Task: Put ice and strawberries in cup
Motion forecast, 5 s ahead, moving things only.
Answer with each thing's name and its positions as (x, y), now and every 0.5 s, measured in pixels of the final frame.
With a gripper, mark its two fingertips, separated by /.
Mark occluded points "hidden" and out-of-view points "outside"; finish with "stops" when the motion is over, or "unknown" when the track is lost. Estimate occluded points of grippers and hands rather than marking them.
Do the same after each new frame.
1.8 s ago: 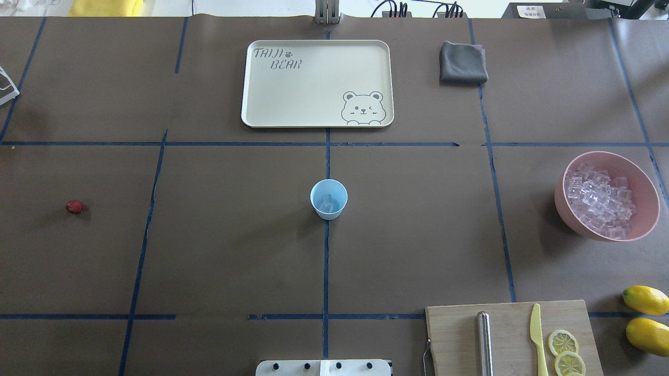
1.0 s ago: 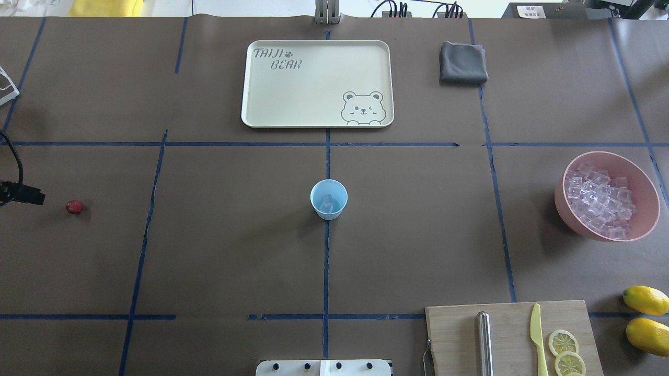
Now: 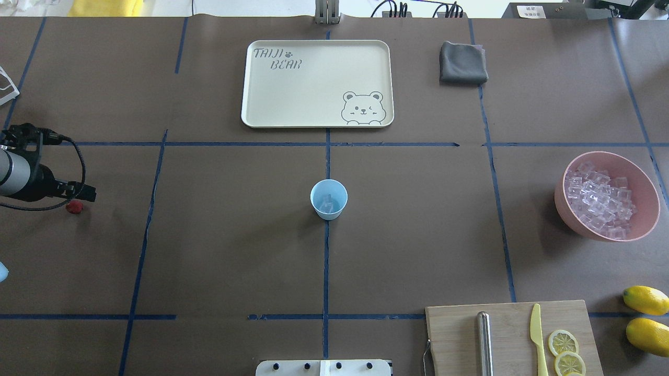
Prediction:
red strawberry: (74, 207) (74, 207) (74, 207) (74, 207) (74, 207) hidden hidden (83, 189) (141, 189) (257, 192) (320, 194)
robot's left gripper: (58, 193)/(95, 198) (55, 197)/(93, 200) (55, 198)/(93, 202) (56, 206)/(93, 209) (68, 207)/(92, 208) (76, 209)/(89, 209) (61, 206)/(76, 206) (81, 185)/(98, 186) (172, 195)/(189, 197) (253, 195)/(269, 195) (310, 195)/(325, 195)

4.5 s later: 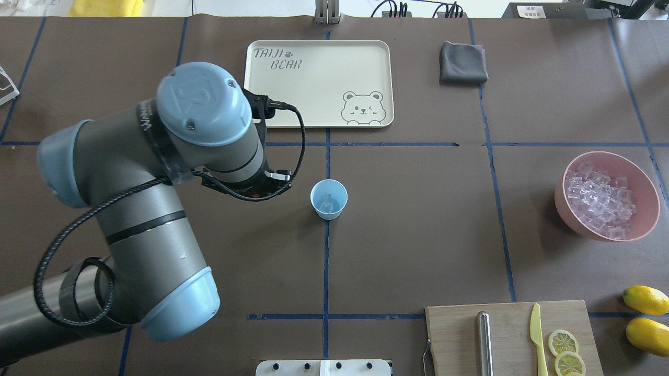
red strawberry: (260, 192) (321, 194) (331, 191) (333, 197) stops
robot's left gripper: (255, 195)/(271, 196) (311, 195)/(326, 195) (324, 191)/(338, 191) (318, 190)/(347, 190) (309, 188)/(352, 188) (230, 163)/(276, 172) (102, 115)/(148, 126) outside/(10, 110) outside outside outside

